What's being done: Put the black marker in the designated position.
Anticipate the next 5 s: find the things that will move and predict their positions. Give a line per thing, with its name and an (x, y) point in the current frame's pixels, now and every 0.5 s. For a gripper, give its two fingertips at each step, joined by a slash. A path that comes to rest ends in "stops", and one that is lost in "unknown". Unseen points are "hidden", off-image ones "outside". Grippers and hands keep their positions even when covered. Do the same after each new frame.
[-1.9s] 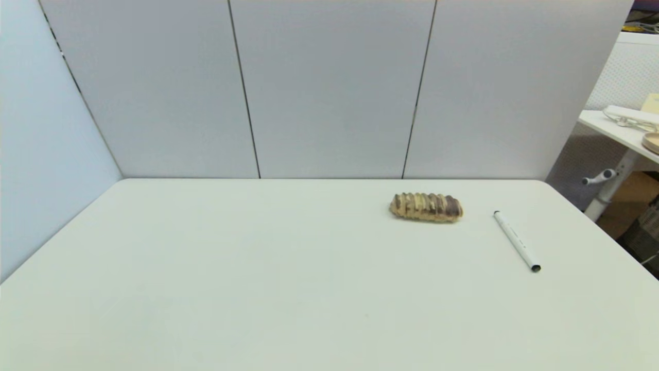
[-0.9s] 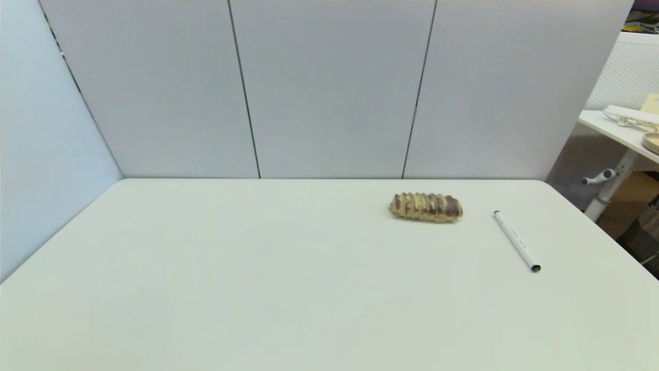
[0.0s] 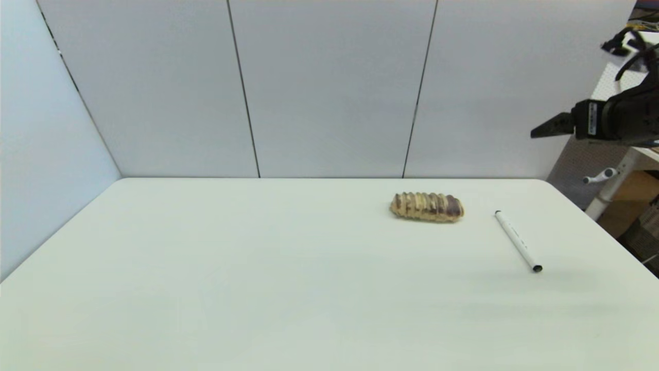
white marker with black ends: (518, 241) (518, 241) (518, 241) (518, 241) (518, 241) (518, 241) (518, 241) (518, 241) (518, 241) (517, 237) (515, 220)
robot's right gripper: (532, 139)/(586, 143) (521, 218)/(572, 212) (505, 230)/(553, 225) (497, 239)/(544, 235) (489, 244)/(535, 241) (485, 240)/(532, 239) (484, 239)/(530, 239) (485, 240)/(531, 239) (496, 240)/(521, 240) (507, 240)/(511, 240) (509, 222)/(513, 222)

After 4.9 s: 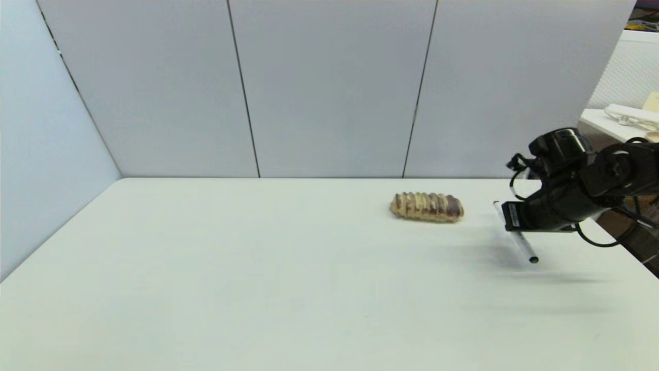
white marker with black ends: (516, 232) (496, 198) (444, 185) (391, 201) (371, 200) (369, 204) (372, 210) stops
robot's right gripper: (509, 231)/(513, 231) (498, 187)/(502, 187) (438, 185)/(441, 184) (382, 205)/(386, 204) (364, 198)/(368, 198) (368, 208)/(372, 208) (370, 210)/(373, 210) (359, 207)/(382, 204) (369, 130)/(408, 132) (506, 133)/(548, 130) (657, 332)/outside

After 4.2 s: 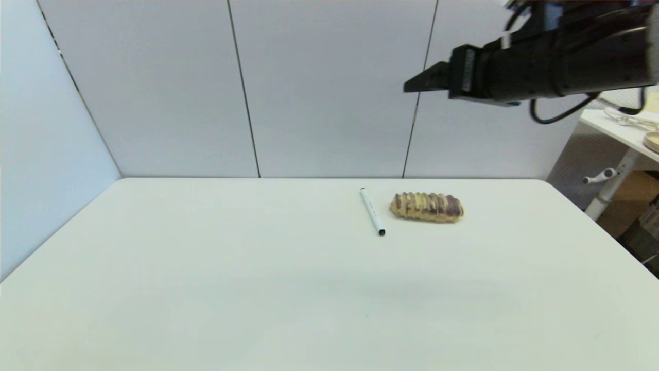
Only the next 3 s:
robot's right gripper: (404, 94)/(447, 99) (580, 200)/(625, 186) outside outside outside outside outside

